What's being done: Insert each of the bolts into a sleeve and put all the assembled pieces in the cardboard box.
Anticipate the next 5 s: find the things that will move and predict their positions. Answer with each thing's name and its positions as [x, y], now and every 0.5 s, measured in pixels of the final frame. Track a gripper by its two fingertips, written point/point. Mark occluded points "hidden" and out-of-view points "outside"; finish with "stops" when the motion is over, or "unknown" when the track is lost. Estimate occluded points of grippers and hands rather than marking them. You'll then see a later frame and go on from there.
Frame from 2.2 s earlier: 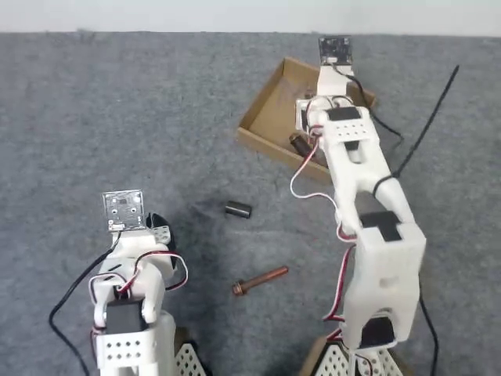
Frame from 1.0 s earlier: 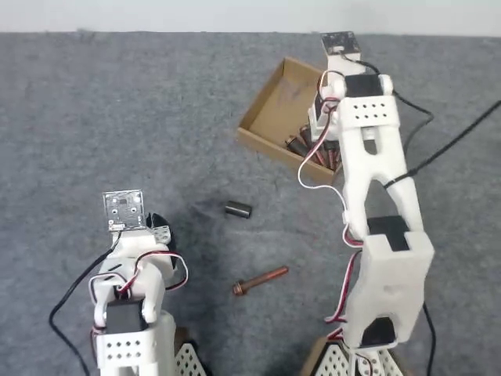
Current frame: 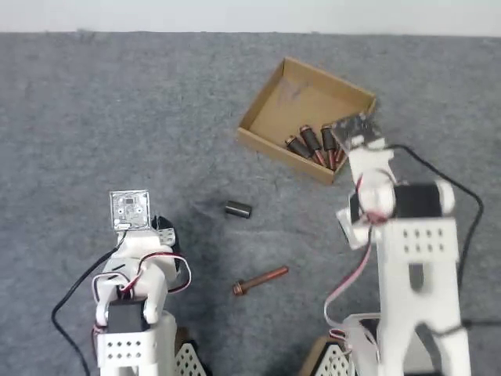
right gripper: [354, 196]/[366, 189] [294, 239]/[305, 224] [256, 221]/[265, 202] [236, 215]/[245, 196] [235, 216]/[241, 201] [237, 208]/[243, 196] [254, 193]/[263, 184] [309, 201]/[320, 195] [357, 228]/[369, 226] [385, 247]/[398, 247] [386, 246]/[399, 246]

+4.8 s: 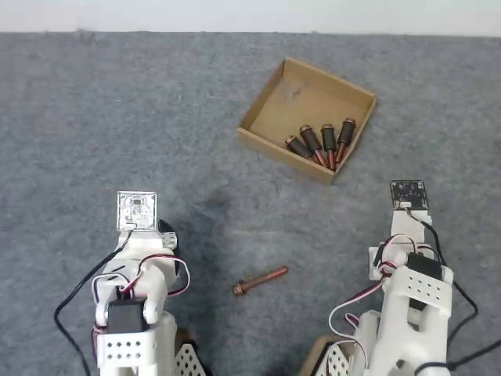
copper bolt: [260, 280] [260, 280] [260, 280] [260, 280] [260, 280] [260, 280] [260, 280] [259, 277] [258, 270] [257, 263] [255, 258]
left gripper: [157, 220]/[161, 220] [153, 219]/[157, 219] [182, 236]/[191, 242] [211, 252]/[225, 266] [230, 264]/[246, 282] [234, 268]/[247, 285] [237, 271]/[249, 289] [240, 271]/[249, 287] [240, 264]/[247, 279] [240, 256]/[245, 271] [239, 251]/[243, 265]

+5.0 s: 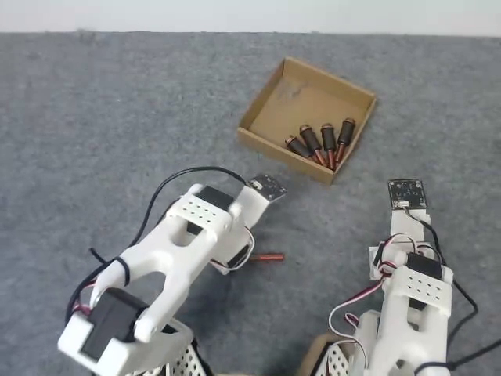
copper bolt: [255, 258] [257, 255] [256, 254] [257, 243] [257, 233] [265, 225] [269, 223] [267, 223] [263, 224] [259, 224] [226, 217]
left gripper: [239, 251]/[243, 265] [239, 249]/[247, 260] [242, 247]/[247, 258] [243, 237]/[250, 241] [245, 228]/[253, 224] [255, 218]/[265, 214] [261, 215]/[271, 212] [257, 215]/[267, 211] [254, 215]/[264, 212] [252, 214]/[262, 212] [220, 206]/[230, 205]

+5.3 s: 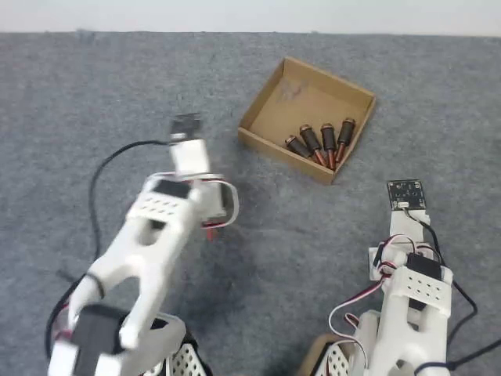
black sleeve: hidden hidden hidden [326, 128] [282, 145] [257, 179] [249, 197] [245, 200] [245, 202] [242, 204] [239, 207]
copper bolt: [207, 212] [190, 219] [174, 226] [158, 233] [158, 233] [159, 228] [156, 206] [157, 162] [181, 132] [213, 145] [228, 157]
left gripper: [200, 202]/[211, 201] [183, 210]/[193, 207] [166, 217]/[176, 214] [149, 225]/[158, 220] [149, 225]/[158, 220] [150, 221]/[159, 216] [147, 197]/[156, 192] [149, 153]/[159, 148] [175, 124]/[186, 121] [208, 139]/[219, 138] [223, 151]/[234, 150]
right gripper: [386, 246]/[399, 246] [363, 207]/[378, 207] [341, 169]/[356, 167] [318, 130]/[334, 128] [273, 147]/[290, 143] [248, 182]/[264, 175] [240, 201]/[256, 192] [236, 204]/[253, 195] [236, 205]/[253, 197] [234, 207]/[250, 199] [231, 211]/[247, 201]

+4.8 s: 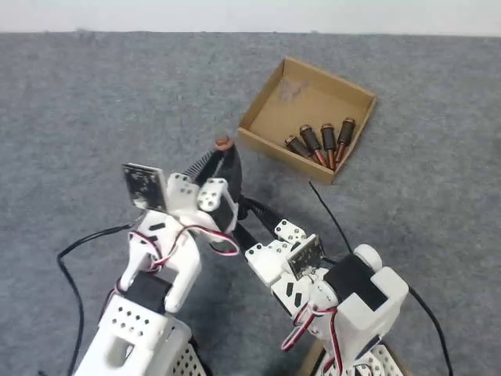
black sleeve: [239, 207] [239, 207] [239, 207] [239, 207] [239, 207] hidden hidden hidden [252, 199] [277, 176] [308, 148]
copper bolt: [225, 155] [233, 160] [231, 164] [229, 172] [233, 184] [236, 194] [239, 196] [245, 197] [252, 199] [277, 176] [308, 147]
left gripper: [219, 150]/[230, 148] [228, 154]/[239, 154] [225, 158]/[237, 157] [223, 167]/[235, 166] [226, 179]/[238, 178] [229, 189]/[241, 189] [220, 189]/[236, 188] [195, 184]/[225, 183] [171, 180]/[213, 179] [159, 190]/[192, 188] [150, 202]/[169, 201]
right gripper: [231, 211]/[247, 201] [231, 211]/[247, 201] [231, 211]/[246, 201] [231, 211]/[246, 201] [232, 210]/[247, 201] [233, 210]/[248, 201] [234, 208]/[250, 199] [238, 205]/[254, 196] [243, 201]/[259, 193] [267, 175]/[285, 170] [297, 142]/[317, 141]

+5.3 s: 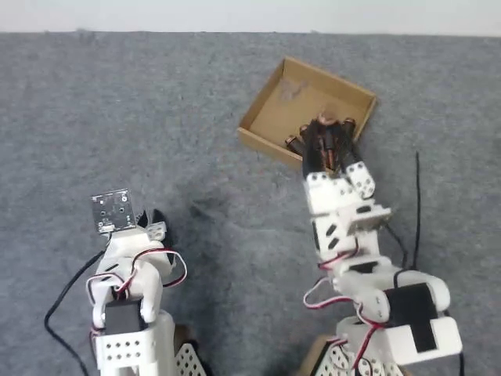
black sleeve: [326, 131] [326, 94] hidden hidden hidden [316, 118] stops
copper bolt: [326, 130] [326, 93] hidden hidden hidden [317, 124] stops
right gripper: [315, 123]/[336, 124] [317, 94]/[335, 92] [313, 99]/[329, 97] [310, 111]/[324, 110] [309, 117]/[325, 116] [327, 110]/[343, 110] [335, 112]/[344, 114] [355, 128]/[364, 128] [352, 164]/[361, 163] [350, 200]/[357, 199] [348, 236]/[354, 234]

